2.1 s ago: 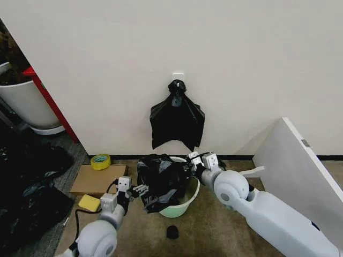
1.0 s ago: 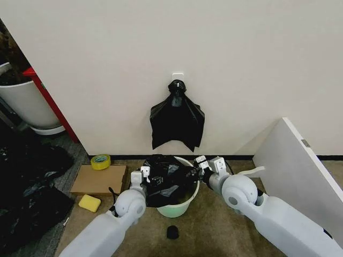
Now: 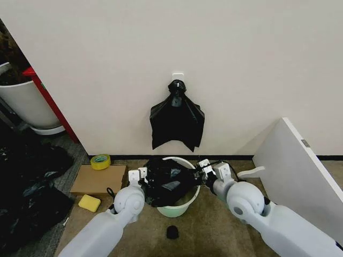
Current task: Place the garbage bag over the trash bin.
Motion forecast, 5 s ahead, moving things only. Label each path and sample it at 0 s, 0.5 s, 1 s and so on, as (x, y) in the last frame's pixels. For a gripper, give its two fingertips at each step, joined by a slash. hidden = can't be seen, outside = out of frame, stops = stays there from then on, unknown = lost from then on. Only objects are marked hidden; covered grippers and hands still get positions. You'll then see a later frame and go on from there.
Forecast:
pale green trash bin: (171, 187) (170, 195) (170, 197) (173, 196) (171, 196) (168, 195) (170, 200) (171, 202) (171, 200) (166, 192) (163, 187)
robot's left gripper: (149, 181)/(150, 181) (145, 182)/(146, 182) (148, 176)/(148, 176) (149, 176)/(149, 176) (146, 180)/(147, 180) (141, 179)/(141, 179) (145, 180)/(145, 180) (148, 183)/(149, 183) (147, 183)/(148, 183) (140, 177)/(140, 177) (137, 174)/(137, 174)
robot's right gripper: (191, 170)/(191, 170) (194, 154)/(194, 154) (203, 161)/(203, 161) (204, 174)/(204, 174) (203, 168)/(197, 171) (224, 156)/(209, 165) (190, 170)/(177, 194) (186, 182)/(179, 193) (187, 190)/(187, 190) (195, 193)/(195, 193) (190, 207)/(190, 207)

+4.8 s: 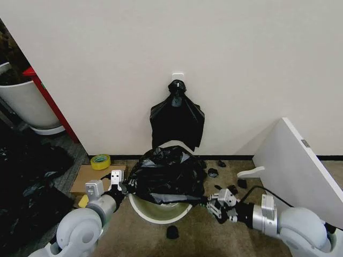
black garbage bag: (168, 176) (167, 182) (173, 190) (172, 191) (171, 192) (166, 187) (165, 189) (169, 194) (171, 196) (173, 198) (176, 203)
pale green trash bin: (163, 188) (163, 184) (170, 187) (170, 189) (170, 190) (165, 186) (165, 186) (169, 191) (171, 193) (173, 195) (178, 204)
robot's left gripper: (138, 175)/(138, 175) (138, 175)/(139, 175) (145, 181)/(145, 181) (144, 183)/(145, 183) (146, 185)/(146, 185) (139, 182)/(139, 181) (135, 179)/(135, 179) (143, 180)/(143, 180) (145, 181)/(145, 181) (147, 182)/(148, 182) (151, 184)/(151, 184)
robot's right gripper: (193, 200)/(193, 201) (188, 218)/(188, 218) (183, 223)/(183, 223) (178, 224)/(178, 224) (185, 216)/(184, 219) (183, 228)/(179, 250) (190, 206)/(180, 238) (194, 175)/(183, 201) (191, 175)/(185, 192) (184, 187)/(183, 191) (181, 187)/(181, 187)

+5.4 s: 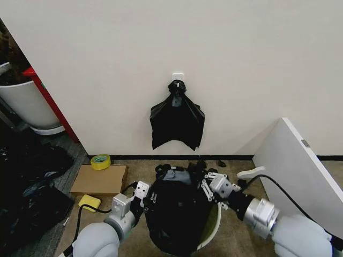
black garbage bag: (178, 208) (181, 205) (176, 198) (174, 192) stops
pale green trash bin: (184, 213) (186, 211) (178, 199) (177, 194) (176, 193) (177, 194) (177, 194) (178, 194) (180, 194) stops
robot's left gripper: (160, 185)/(160, 185) (163, 181)/(163, 182) (154, 169)/(154, 169) (151, 172)/(151, 172) (149, 178)/(149, 178) (151, 180)/(151, 180) (154, 180)/(154, 180) (155, 181)/(155, 181) (155, 182)/(156, 182) (155, 185)/(155, 185) (152, 185)/(152, 185)
robot's right gripper: (193, 170)/(193, 170) (210, 168)/(209, 168) (214, 175)/(214, 175) (219, 168)/(213, 171) (235, 156)/(215, 161) (212, 178)/(192, 181) (206, 177)/(191, 178) (199, 178)/(193, 178) (197, 175)/(195, 175) (204, 169)/(191, 173) (211, 166)/(191, 172)

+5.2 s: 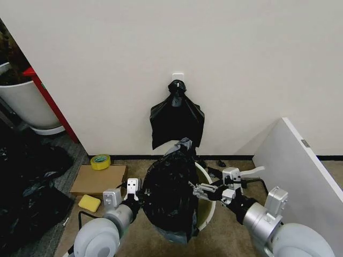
black garbage bag: (171, 192) (174, 194) (175, 193) (179, 187) (178, 187) (179, 188) (178, 186) (172, 180) (169, 174) (170, 171) (173, 171)
pale green trash bin: (179, 197) (182, 202) (182, 200) (180, 200) (176, 194) (174, 190) (174, 186) (169, 181) (166, 176) (168, 173) (170, 173)
robot's left gripper: (153, 185)/(153, 185) (155, 186)/(155, 186) (155, 186)/(156, 186) (154, 184)/(154, 184) (151, 180)/(151, 180) (149, 178)/(149, 178) (150, 178)/(150, 178) (144, 179)/(144, 179) (142, 176)/(142, 175) (145, 174)/(145, 174) (148, 173)/(148, 173)
robot's right gripper: (207, 168)/(187, 175) (199, 167)/(189, 171) (195, 170)/(195, 170) (212, 161)/(212, 161) (218, 169)/(218, 169) (214, 176)/(214, 176) (211, 184)/(211, 184) (223, 181)/(216, 181) (230, 198)/(212, 196) (212, 193)/(195, 193) (203, 193)/(189, 195)

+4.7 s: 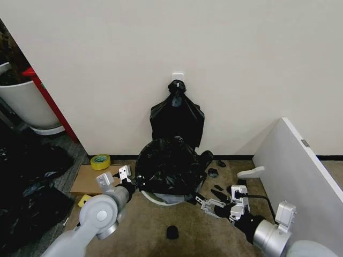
black garbage bag: (171, 170) (174, 171) (174, 171) (173, 173) (176, 174) (178, 175) (176, 173) (171, 168) (170, 166) (181, 176) (203, 186)
pale green trash bin: (169, 172) (171, 173) (172, 172) (172, 172) (175, 173) (177, 175) (175, 173) (170, 168) (169, 167) (180, 177) (203, 186)
robot's left gripper: (146, 174)/(146, 174) (148, 174)/(148, 174) (149, 173)/(149, 173) (149, 172)/(149, 172) (152, 171)/(152, 171) (155, 173)/(155, 173) (155, 175)/(155, 175) (150, 171)/(150, 171) (147, 169)/(147, 169) (157, 174)/(157, 174) (184, 177)/(184, 177)
robot's right gripper: (209, 190)/(193, 191) (198, 194)/(188, 196) (194, 201)/(194, 201) (189, 209)/(189, 210) (183, 213)/(182, 213) (189, 208)/(189, 208) (193, 207)/(192, 207) (202, 209)/(191, 213) (235, 193)/(212, 196) (215, 185)/(205, 189) (205, 181)/(205, 181)

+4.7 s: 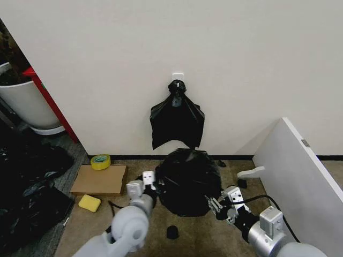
black garbage bag: (188, 182) (213, 188) (208, 186) (203, 185) (200, 185) (199, 185) (198, 188) (199, 192) (196, 191) (190, 192) (181, 192)
pale green trash bin: (188, 183) (213, 189) (208, 187) (202, 186) (198, 186) (198, 186) (197, 189) (197, 193) (195, 192) (189, 193) (180, 194)
robot's left gripper: (165, 176)/(165, 176) (186, 179)/(186, 179) (181, 178)/(181, 178) (174, 177)/(174, 177) (171, 177)/(171, 177) (172, 179)/(172, 179) (169, 178)/(169, 178) (169, 182)/(169, 182) (167, 184)/(167, 184) (160, 179)/(160, 179) (152, 190)/(152, 190)
robot's right gripper: (207, 187)/(202, 189) (208, 177)/(208, 177) (199, 185)/(199, 185) (194, 179)/(194, 179) (194, 177)/(194, 177) (186, 174)/(186, 174) (191, 183)/(191, 183) (192, 182)/(192, 182) (190, 179)/(190, 179) (187, 170)/(179, 174) (204, 160)/(182, 169)

